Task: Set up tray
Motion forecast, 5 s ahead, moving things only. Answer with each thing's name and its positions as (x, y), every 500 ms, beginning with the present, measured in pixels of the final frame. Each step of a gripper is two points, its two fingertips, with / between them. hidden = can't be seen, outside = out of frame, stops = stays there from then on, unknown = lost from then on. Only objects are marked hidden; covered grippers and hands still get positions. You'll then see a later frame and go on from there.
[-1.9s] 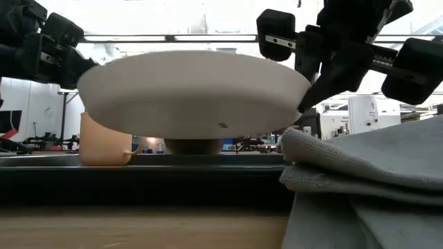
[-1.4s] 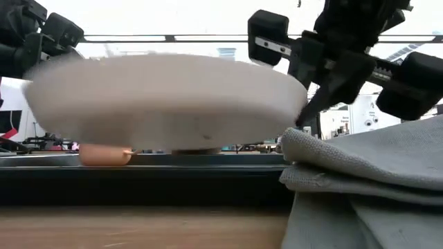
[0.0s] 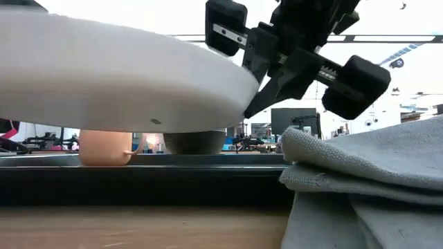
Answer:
white plate: (111, 77) (97, 69) (89, 127) (79, 135) (77, 146) (79, 152) (79, 153) (83, 159) (87, 162) stops
robot's right gripper: (242, 113)/(242, 113) (232, 108)/(232, 108) (217, 153)/(217, 153) (199, 162)/(199, 162) (189, 164)/(189, 164) (188, 165)/(188, 165) (188, 165)/(188, 165) (190, 165)/(187, 163) (204, 155)/(185, 146) (212, 137)/(192, 129) (214, 117)/(201, 113)

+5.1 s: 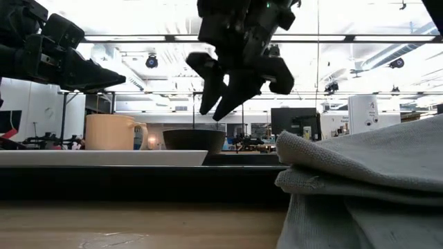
dark gray bowl: (195, 142) (195, 142) (195, 142) (195, 142) (195, 142) (195, 142) (195, 142) (195, 140) (195, 137) (195, 131) (195, 120)
robot's right gripper: (215, 119)/(203, 115) (217, 105)/(209, 102) (210, 102)/(204, 98) (207, 111)/(201, 107) (204, 127)/(199, 123) (206, 131)/(201, 127) (205, 141)/(200, 138) (202, 142)/(199, 138) (199, 138)/(199, 138) (198, 133)/(198, 133) (200, 117)/(200, 117)

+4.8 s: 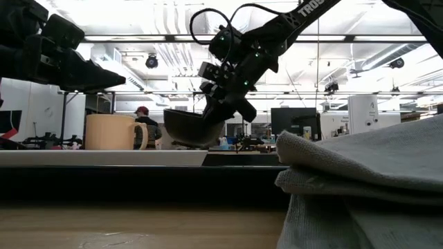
dark gray bowl: (194, 128) (197, 109) (182, 96) (163, 83) (147, 81) (134, 90) (118, 104) (103, 119) (96, 124) stops
robot's left gripper: (121, 88)/(118, 86) (121, 87)/(118, 86) (121, 88)/(118, 86) (121, 88)/(118, 86) (121, 88)/(118, 86) (121, 89)/(118, 87) (121, 92)/(118, 90) (121, 92)/(118, 91) (121, 93)/(118, 92) (121, 93)/(118, 91) (107, 81)/(99, 77)
robot's right gripper: (197, 128)/(197, 128) (207, 107)/(207, 107) (200, 92)/(200, 92) (196, 85)/(196, 85) (181, 83)/(181, 83) (163, 81)/(163, 81) (147, 116)/(147, 116) (145, 126)/(145, 126) (143, 126)/(143, 126) (146, 122)/(133, 120) (146, 100)/(126, 99)

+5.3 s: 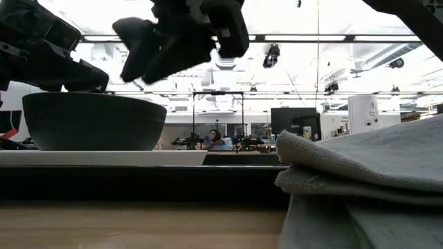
robot's left gripper: (103, 78)/(94, 73) (71, 63)/(54, 56) (71, 63)/(54, 56) (71, 64)/(54, 56) (70, 66)/(53, 58) stops
robot's right gripper: (148, 78)/(129, 78) (165, 43)/(144, 49) (184, 31)/(163, 38) (206, 5)/(191, 10) (225, 20)/(213, 26) (243, 37)/(233, 40) (300, 21)/(289, 27) (324, 28)/(314, 34) (372, 26)/(349, 40) (442, 19)/(411, 50) outside/(435, 93)

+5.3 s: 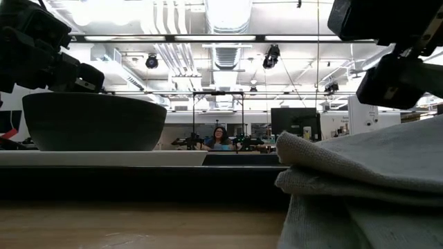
folded gray cloth napkin: (370, 188) (370, 188) (367, 176) (357, 146) (348, 115) (331, 105) (306, 124) (288, 140) (293, 142) (304, 134) (298, 127)
robot's left gripper: (70, 67)/(53, 60) (70, 67)/(53, 60) (70, 69)/(53, 62) (70, 69)/(53, 61) (70, 70)/(53, 62) (69, 71)/(53, 63) (69, 73)/(52, 66) stops
robot's right gripper: outside outside outside outside outside (357, 43)/(357, 43) (270, 69)/(270, 69) (273, 121)/(273, 122) (293, 122)/(293, 122) (311, 102)/(311, 103) (290, 83)/(290, 84)

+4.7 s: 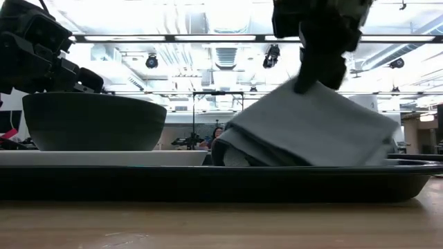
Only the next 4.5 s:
folded gray cloth napkin: (306, 130) (293, 125) (284, 123) (291, 126) (294, 127) (292, 122) (290, 117) (288, 109) (294, 112) (302, 127)
robot's right gripper: (298, 93)/(298, 93) (286, 63)/(286, 63) (277, 95)/(277, 95) (296, 111)/(296, 111) (272, 74)/(272, 74) (283, 97)/(283, 97) (270, 61)/(270, 61) (282, 75)/(282, 75) (277, 73)/(277, 73) (286, 93)/(286, 93)

